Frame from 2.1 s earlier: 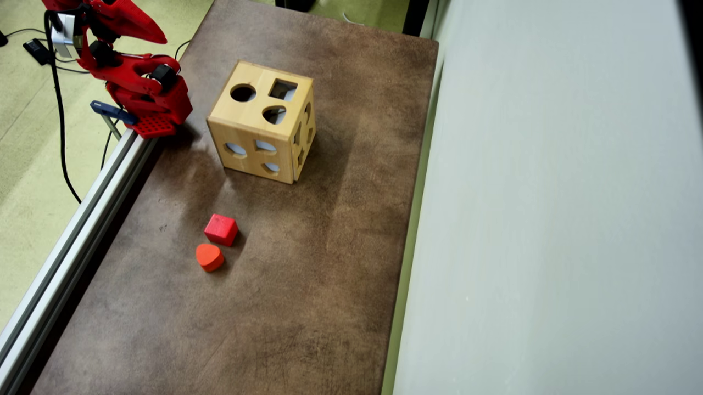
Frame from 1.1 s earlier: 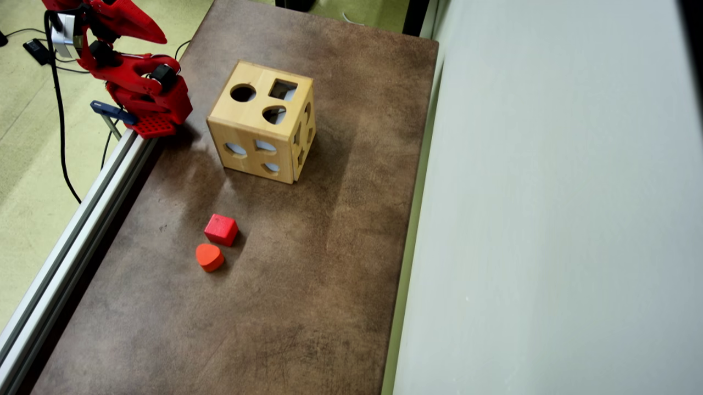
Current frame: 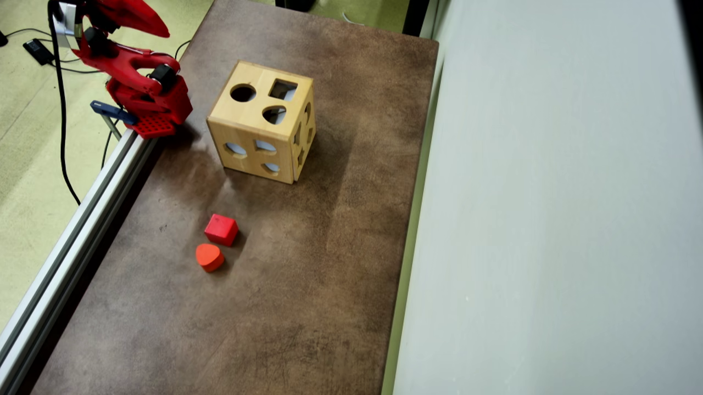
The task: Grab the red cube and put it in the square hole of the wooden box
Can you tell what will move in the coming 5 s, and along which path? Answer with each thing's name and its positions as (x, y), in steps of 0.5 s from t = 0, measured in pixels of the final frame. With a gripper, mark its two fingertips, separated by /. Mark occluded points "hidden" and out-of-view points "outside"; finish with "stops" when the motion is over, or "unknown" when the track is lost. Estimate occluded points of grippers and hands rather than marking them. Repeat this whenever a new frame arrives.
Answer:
gripper: (179, 36)/(179, 36) (223, 45)/(222, 46) (175, 170)/(175, 170) (186, 198)/(186, 199) (229, 219)/(229, 219) (231, 204)/(230, 204) (216, 205)/(204, 226) (209, 208)/(195, 235) (212, 214)/(198, 240) (212, 214)/(198, 241) (214, 220)/(199, 247)

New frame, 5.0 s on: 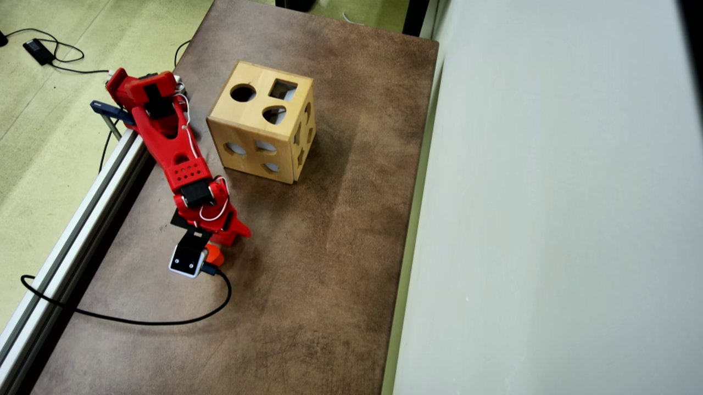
red cube: (222, 229) (222, 229) (222, 229) (215, 223) (202, 163) (237, 94) (262, 74) (265, 72) (274, 88) (276, 83) (279, 78)
gripper: (214, 220)/(199, 247) (214, 220)/(206, 235) (215, 221)/(207, 235) (211, 214)/(201, 227) (192, 163)/(176, 174) (239, 90)/(227, 102) (258, 74)/(251, 87) (259, 71)/(251, 84) (266, 84)/(259, 96) (273, 77)/(264, 88) (274, 69)/(266, 80)

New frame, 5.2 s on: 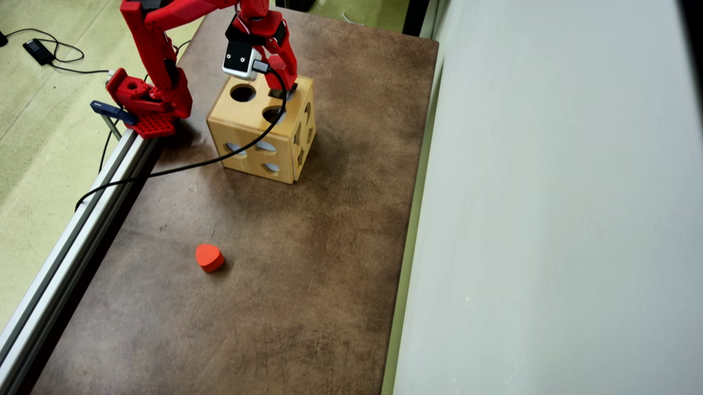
gripper: (274, 69)/(266, 81) (274, 70)/(266, 81) (274, 73)/(266, 84) (269, 83)/(261, 94) (266, 86)/(258, 96) (266, 91)/(258, 102) (263, 92)/(251, 106) (263, 85)/(251, 100) (258, 66)/(246, 83) (244, 42)/(232, 62) (214, 17)/(206, 38)

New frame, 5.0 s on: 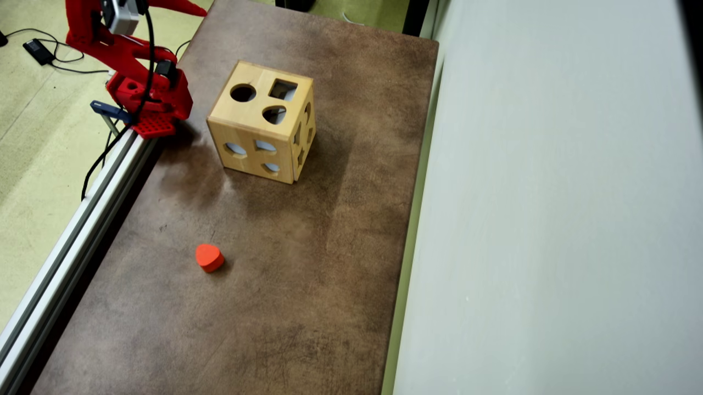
gripper: (214, 17)/(206, 38) outside/(174, 19) (151, 1)/(134, 19) (157, 19)/(142, 37) (172, 36)/(157, 53) (177, 43)/(162, 60) (175, 42)/(175, 42) stops

